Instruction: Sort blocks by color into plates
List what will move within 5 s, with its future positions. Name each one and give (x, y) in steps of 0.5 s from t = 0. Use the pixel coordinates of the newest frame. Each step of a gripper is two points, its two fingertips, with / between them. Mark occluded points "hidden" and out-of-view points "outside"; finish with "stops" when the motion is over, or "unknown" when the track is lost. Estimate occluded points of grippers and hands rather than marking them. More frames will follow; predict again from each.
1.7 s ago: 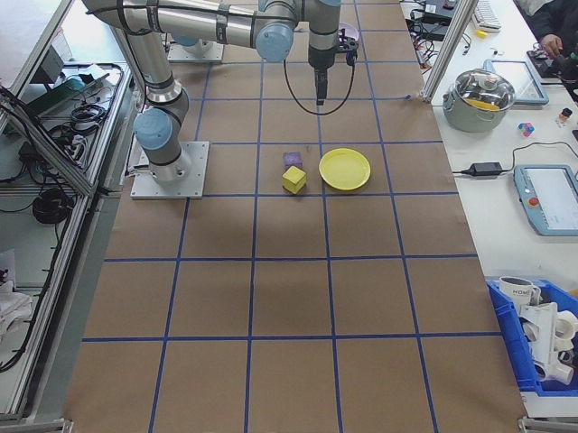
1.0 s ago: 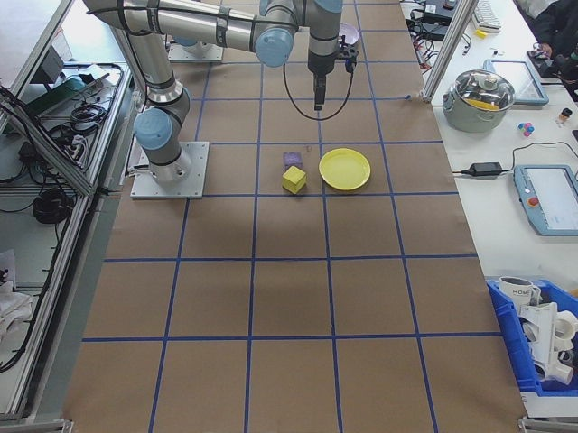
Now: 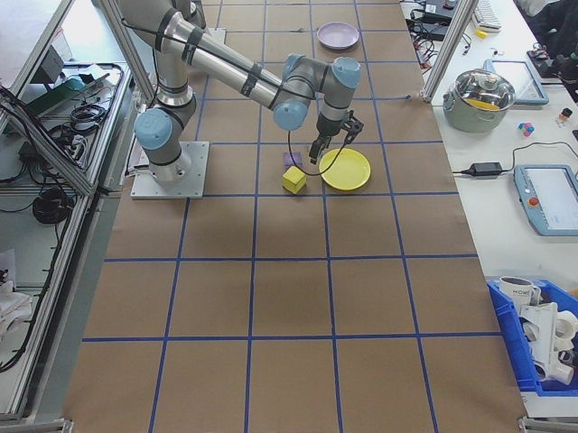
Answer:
yellow block: (294, 180) (294, 180) (294, 180) (293, 179) (293, 179) (293, 179) (282, 181) (263, 186) stops
robot's right gripper: (325, 148)/(314, 162) (321, 158)/(311, 171) (307, 167)/(298, 181) (306, 171)/(297, 184) (307, 174)/(298, 187) (301, 182)/(299, 185) (304, 177)/(304, 177) (318, 172)/(318, 172) (324, 156)/(316, 171) (304, 160)/(302, 178) (282, 163)/(281, 181)

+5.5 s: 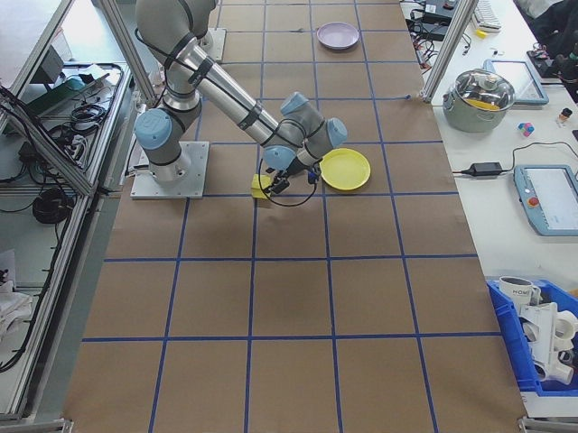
yellow block: (261, 187) (261, 187) (262, 185) (263, 183) (267, 180) (294, 166) (315, 162) (331, 164) (347, 166) (352, 167) (352, 168)
robot's right gripper: (269, 173)/(267, 191) (267, 173)/(264, 191) (264, 177)/(262, 192) (260, 184)/(260, 184) (267, 177)/(267, 177) (291, 163)/(291, 163) (325, 158)/(325, 158) (347, 158)/(347, 162) (349, 150)/(348, 169) (343, 144)/(342, 163) (346, 132)/(347, 151)

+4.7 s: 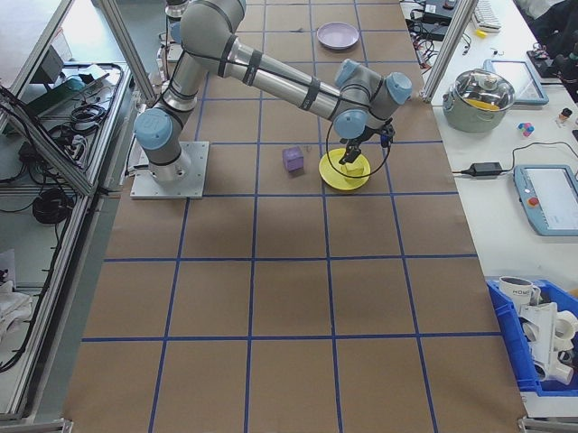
purple block: (293, 159) (293, 159) (293, 159) (293, 159) (293, 159) (293, 159) (297, 153) (308, 138) (312, 110) (313, 80) (307, 76)
robot's right gripper: (344, 139)/(343, 158) (345, 130)/(348, 149) (325, 132)/(330, 152) (307, 141)/(314, 160) (301, 144)/(308, 163) (295, 157)/(296, 160) (297, 160)/(297, 160) (311, 141)/(311, 141) (323, 102)/(323, 102) (314, 79)/(314, 79) (305, 75)/(305, 75)

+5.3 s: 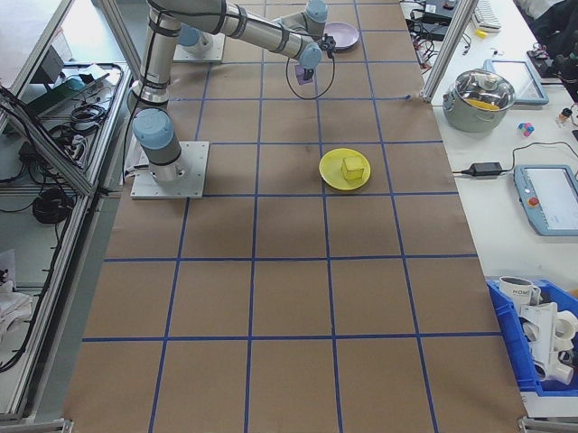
robot's left gripper: outside outside outside outside (324, 7)/(332, 16) (325, 33)/(329, 45) (322, 49)/(325, 60) (316, 57)/(320, 69) (317, 66)/(322, 77) (315, 68)/(320, 79) (310, 75)/(314, 83)
robot's right gripper: (306, 69)/(307, 81) (307, 63)/(310, 80) (314, 59)/(317, 76) (332, 75)/(337, 91) (325, 80)/(330, 96) (303, 74)/(307, 90) (301, 75)/(305, 90) (300, 72)/(305, 87) (298, 70)/(303, 84) (298, 69)/(304, 84) (307, 71)/(313, 85)

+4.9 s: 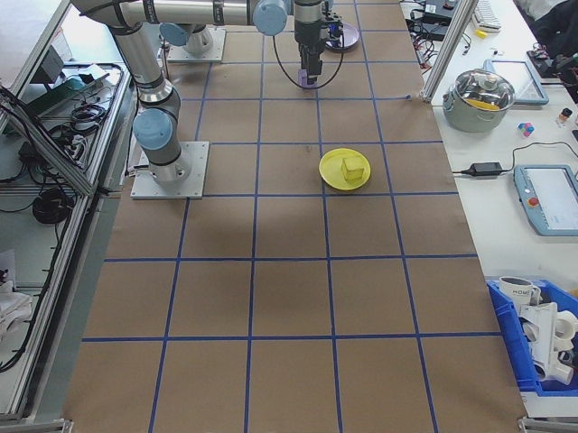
purple block: (308, 78) (308, 78) (315, 67) (338, 32) stops
robot's left gripper: (311, 72)/(315, 83) (310, 79)/(312, 83) (312, 76)/(313, 78) (315, 48)/(316, 50) (333, 19)/(333, 21) (343, 9)/(343, 10) (342, 19)/(343, 20) (343, 23)/(344, 31) (343, 22)/(344, 32) outside/(342, 7) outside

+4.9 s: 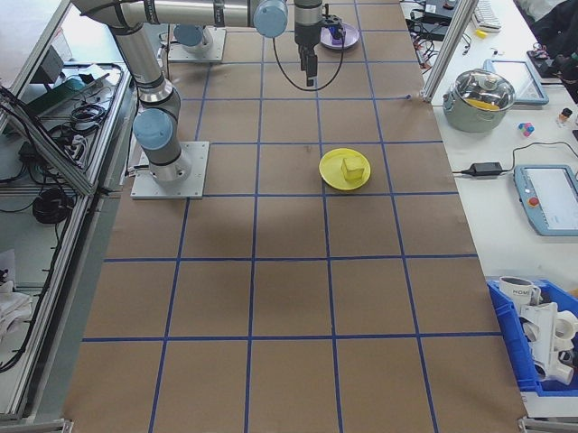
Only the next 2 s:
robot's right gripper: (306, 72)/(311, 87) (307, 72)/(312, 87) (308, 77)/(314, 91) (305, 72)/(310, 87) (294, 59)/(299, 76)

